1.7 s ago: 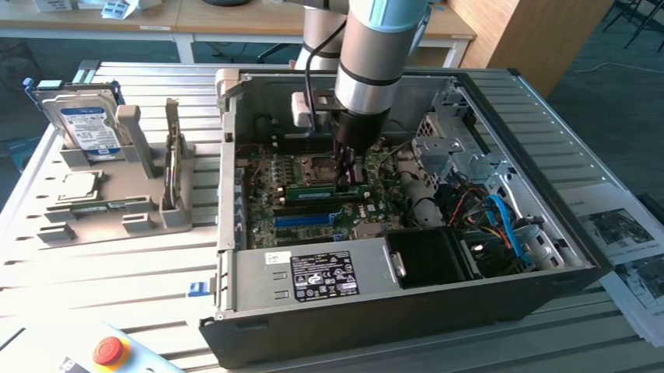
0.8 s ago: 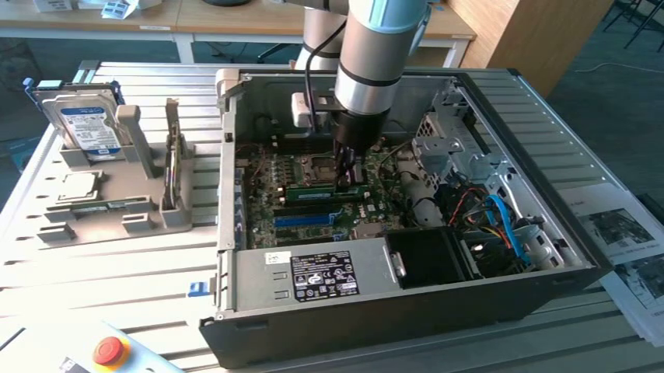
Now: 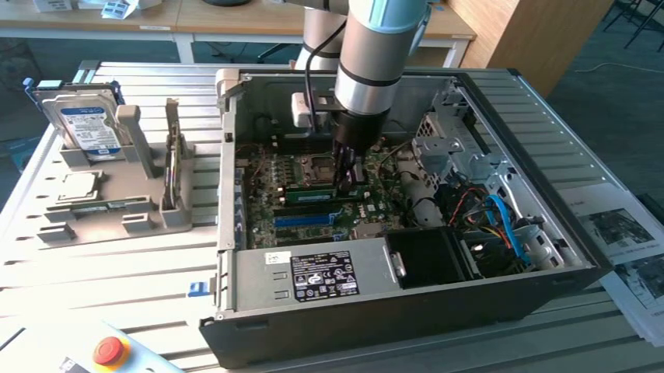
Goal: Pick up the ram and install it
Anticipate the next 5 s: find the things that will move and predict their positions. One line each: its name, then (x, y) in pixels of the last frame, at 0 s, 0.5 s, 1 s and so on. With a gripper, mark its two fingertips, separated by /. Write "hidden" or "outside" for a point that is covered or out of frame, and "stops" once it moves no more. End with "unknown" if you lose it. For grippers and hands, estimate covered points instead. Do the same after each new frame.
gripper: (339, 186)/(341, 194) (339, 185)/(341, 195) (339, 182)/(342, 192) (340, 179)/(342, 188) (340, 176)/(343, 186) (341, 173)/(344, 183) (342, 170)/(344, 180) (342, 166)/(345, 176) (344, 160)/(346, 170) (345, 154)/(348, 164) (346, 148)/(349, 158)

